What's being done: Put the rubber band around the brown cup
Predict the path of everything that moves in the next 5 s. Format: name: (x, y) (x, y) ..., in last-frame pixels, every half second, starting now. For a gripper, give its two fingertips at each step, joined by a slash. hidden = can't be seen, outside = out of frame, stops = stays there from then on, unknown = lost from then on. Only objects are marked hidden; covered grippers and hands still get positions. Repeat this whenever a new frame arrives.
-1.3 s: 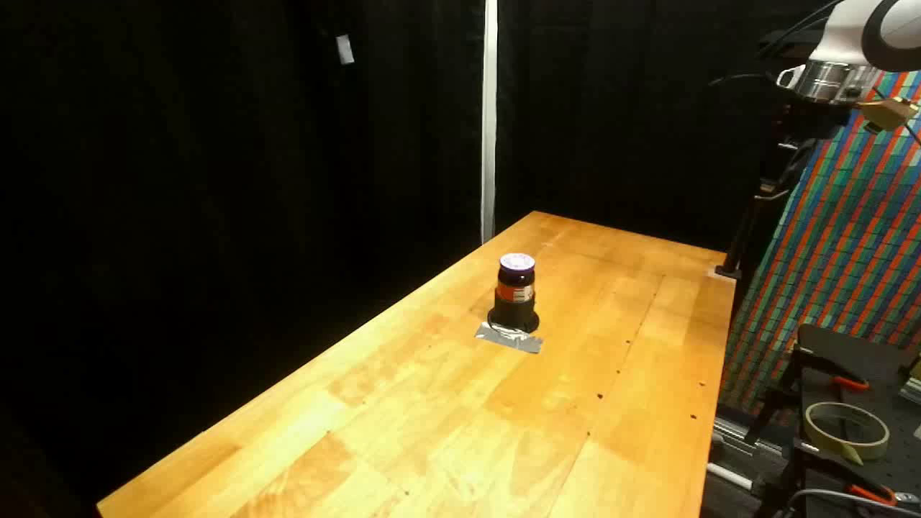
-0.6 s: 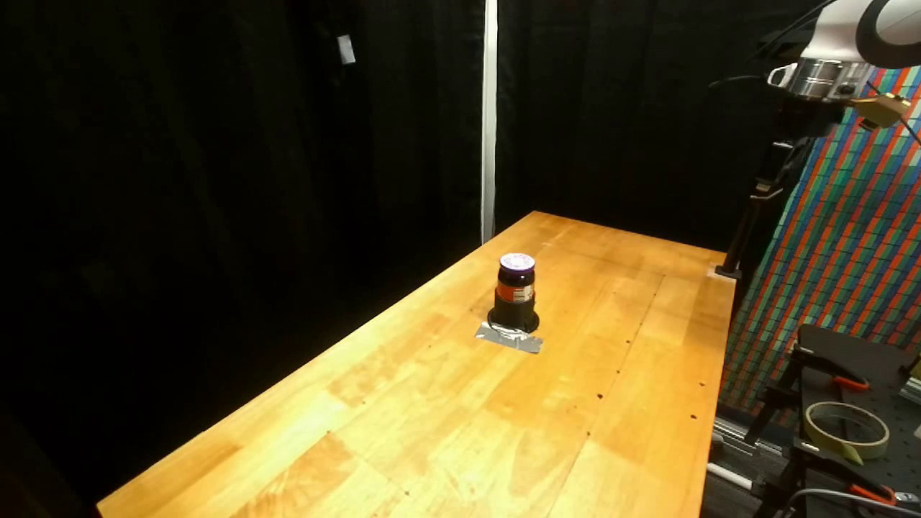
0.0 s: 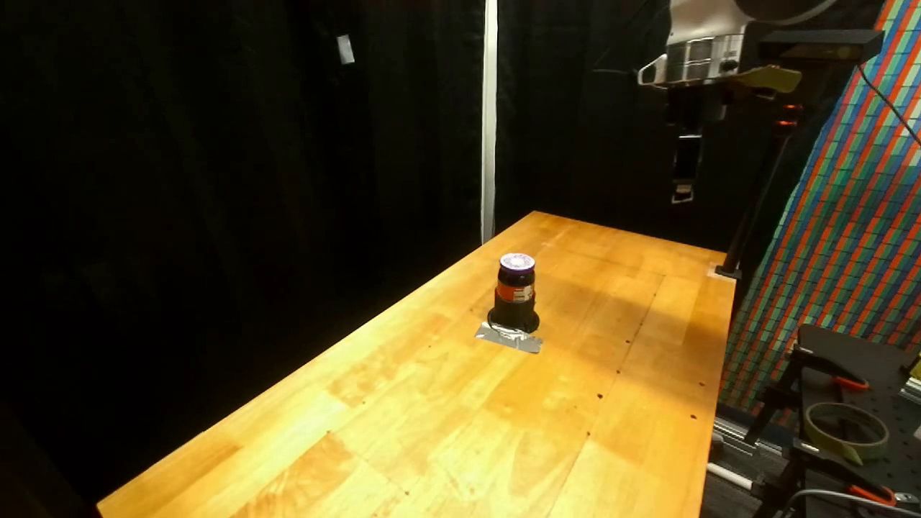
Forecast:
rubber band: (685, 193) (594, 211) (524, 229) (511, 244) (508, 257) (511, 259) (515, 262) (518, 265) (520, 267) stops
gripper: (687, 192)/(685, 206) (582, 210)/(565, 226) (533, 225)/(510, 240) (521, 240)/(498, 255) (520, 254)/(497, 270) (524, 254)/(501, 270) (530, 259)/(508, 274) (530, 256)/(509, 270) (544, 256)/(522, 270) (547, 268)/(525, 284) (540, 272)/(517, 287)

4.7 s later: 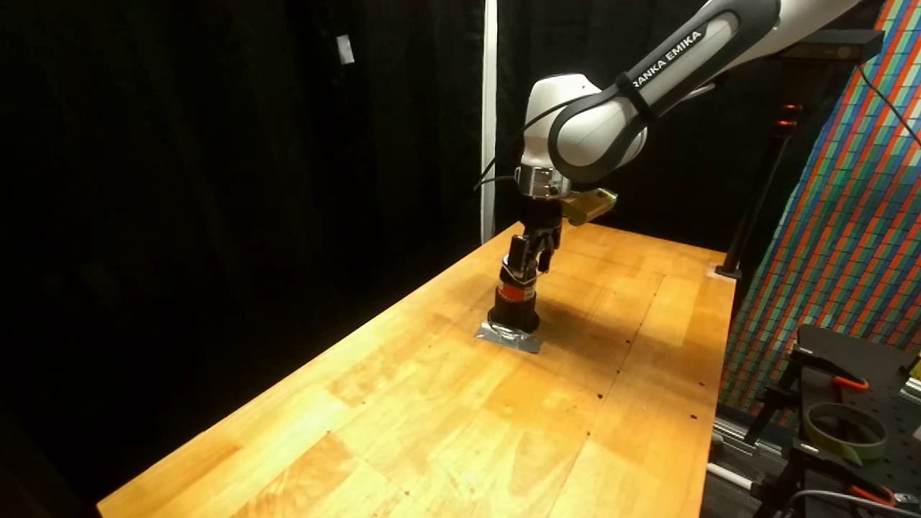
gripper: (543, 271)/(522, 287) (537, 270)/(513, 285) (535, 269)/(510, 284) (541, 271)/(520, 284) (554, 279)/(548, 284) (547, 277)/(544, 278) (543, 276)/(542, 277) (550, 265)/(549, 266) (561, 269)/(561, 271) (556, 268)/(556, 269) (542, 263)/(542, 265)

